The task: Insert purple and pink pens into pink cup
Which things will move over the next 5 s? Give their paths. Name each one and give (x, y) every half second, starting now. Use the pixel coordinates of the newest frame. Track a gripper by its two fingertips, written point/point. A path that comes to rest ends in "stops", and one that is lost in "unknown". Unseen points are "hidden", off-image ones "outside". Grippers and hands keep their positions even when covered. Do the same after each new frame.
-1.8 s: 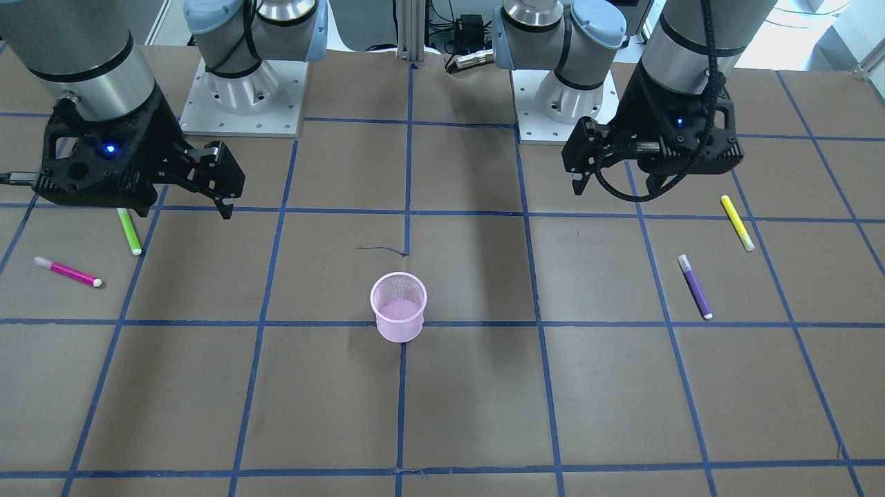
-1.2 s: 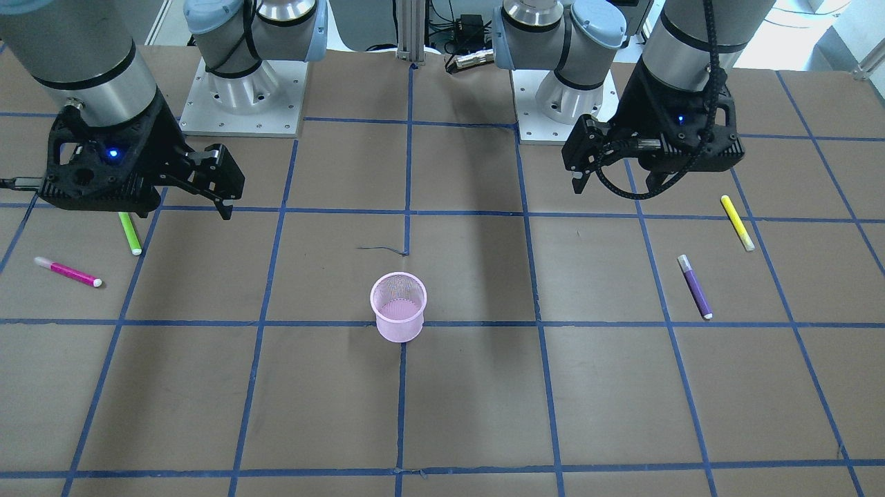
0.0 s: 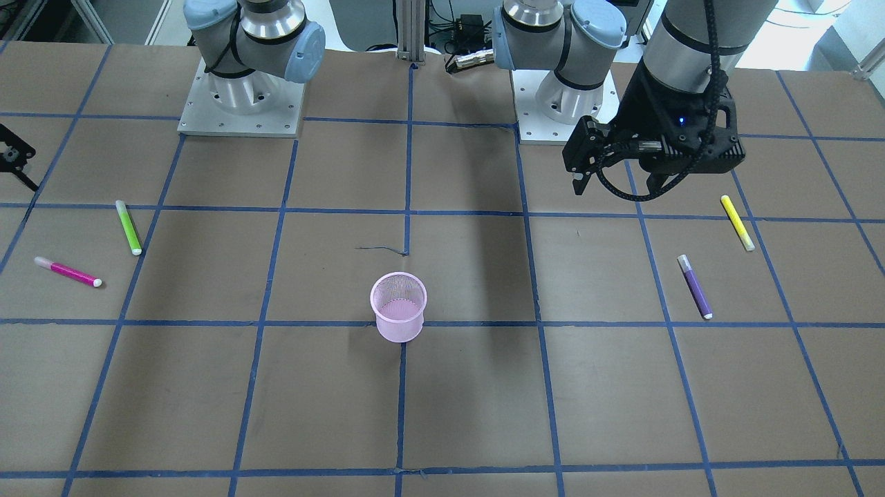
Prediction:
pink pen: (69, 272) (69, 272) (69, 272) (69, 272) (69, 272) (69, 272) (69, 272) (87, 283) (138, 292) (245, 294) (306, 289)
robot's left gripper: (646, 190)/(579, 191) (646, 190)/(579, 190) (647, 185)/(579, 185) (647, 186)/(580, 187) (647, 194)/(582, 195) (671, 211)/(611, 211) (701, 230)/(648, 227) (709, 260)/(664, 262) (716, 279)/(674, 278) (718, 293)/(680, 291) (725, 304)/(691, 306)
robot's right gripper: (28, 190)/outside (32, 228)/outside (80, 247)/(46, 285) (97, 255)/(64, 290) (96, 263)/(68, 292) (97, 268)/(75, 291) (92, 278)/(85, 285) (82, 286)/(75, 293) (154, 297)/(147, 306) (280, 279)/(274, 289) (376, 243)/(374, 253)

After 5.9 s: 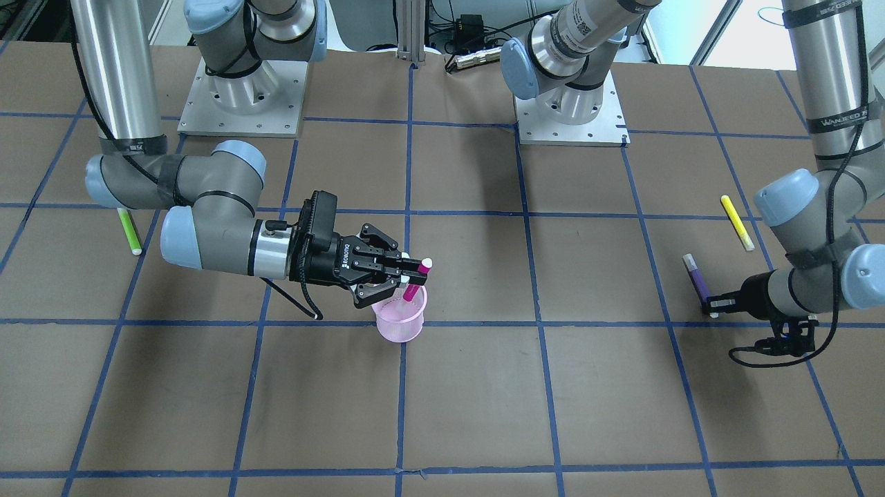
pink pen: (416, 280) (410, 292) (405, 302) stops
purple pen: (698, 284) (699, 277) (694, 271) (616, 279) (537, 286) (493, 293) (452, 299) (412, 306) (399, 305) (389, 306) (389, 306)
robot's left gripper: (712, 307)/(703, 308) (714, 306)/(706, 307) (709, 293)/(701, 293) (664, 276)/(655, 276) (544, 299)/(533, 297) (463, 325)/(452, 325) (434, 328)/(423, 328) (412, 326)/(402, 327) (407, 320)/(397, 321) (416, 317)/(388, 318) (445, 307)/(386, 308)
robot's right gripper: (426, 267)/(426, 277) (423, 254)/(423, 291) (375, 270)/(363, 326) (271, 235)/(244, 295) (223, 208)/(180, 266) (219, 203)/(163, 255) (208, 207)/(132, 239) (198, 216)/(117, 231) (209, 222)/(134, 217) (216, 221)/(144, 212) (216, 221)/(144, 212)

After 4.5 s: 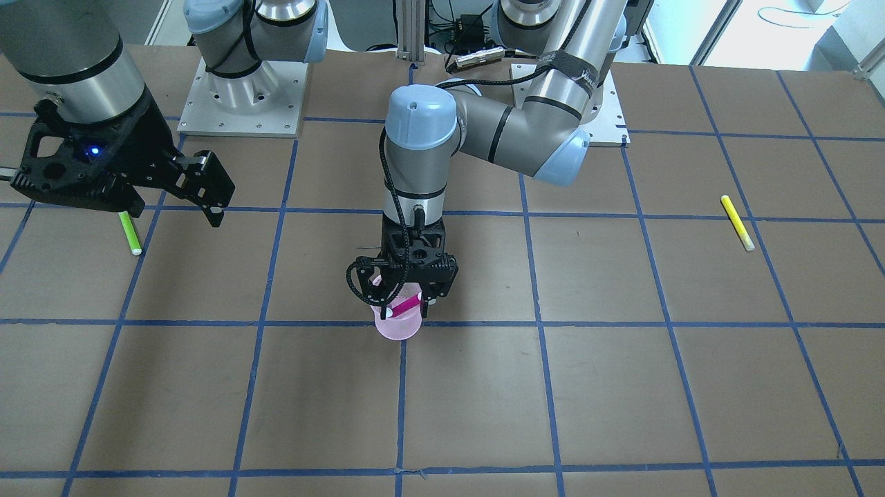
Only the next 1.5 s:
robot's left gripper: (418, 316)/(387, 317) (447, 306)/(389, 307) (546, 265)/(487, 267) (622, 206)/(560, 205)

